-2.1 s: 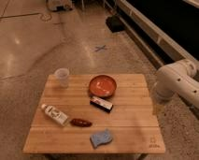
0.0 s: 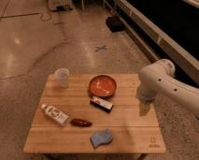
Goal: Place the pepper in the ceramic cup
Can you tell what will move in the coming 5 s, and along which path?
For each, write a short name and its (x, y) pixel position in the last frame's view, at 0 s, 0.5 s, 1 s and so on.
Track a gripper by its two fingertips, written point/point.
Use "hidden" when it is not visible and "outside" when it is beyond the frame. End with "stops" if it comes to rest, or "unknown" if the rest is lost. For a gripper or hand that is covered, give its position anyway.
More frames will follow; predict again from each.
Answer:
dark red pepper: (81, 123) (81, 123) (81, 123) (81, 123) (81, 123) (81, 123) (81, 121) (80, 119) stops
robot's right gripper: (136, 114)/(130, 96) (120, 117)/(112, 101) (107, 124)/(99, 108) (98, 127)/(90, 112) (92, 127)/(84, 113) (84, 126)/(78, 112) (83, 121)/(79, 112) (82, 112)/(80, 108) (79, 98)/(78, 97) (80, 99)/(75, 91) (83, 114)/(74, 99)

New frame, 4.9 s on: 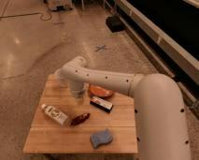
dark red pepper: (80, 119) (80, 119) (80, 119) (80, 119) (80, 119) (79, 113) (78, 107) (76, 94) (76, 81) (76, 73) (74, 72)
robot's right gripper: (83, 111)/(74, 97) (85, 120)/(76, 107) (86, 122)/(76, 110) (85, 122)/(77, 113) (82, 118)/(81, 116) (81, 109)/(80, 108) (80, 106)/(78, 103) (77, 91)/(76, 90) (76, 79)/(76, 79) (78, 73)/(77, 73) (75, 72)/(74, 71)

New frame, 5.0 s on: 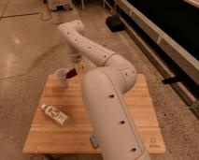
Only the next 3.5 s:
dark red pepper: (74, 72) (73, 72) (70, 72) (67, 69) (65, 67) (64, 65) (64, 63) (65, 68)
robot's right gripper: (75, 72)/(74, 71) (75, 72)/(74, 71) (72, 72)/(72, 71) (69, 68)/(69, 67) (67, 66)/(66, 65) (65, 68)/(63, 63) (68, 67)/(63, 59) (70, 66)/(65, 58)

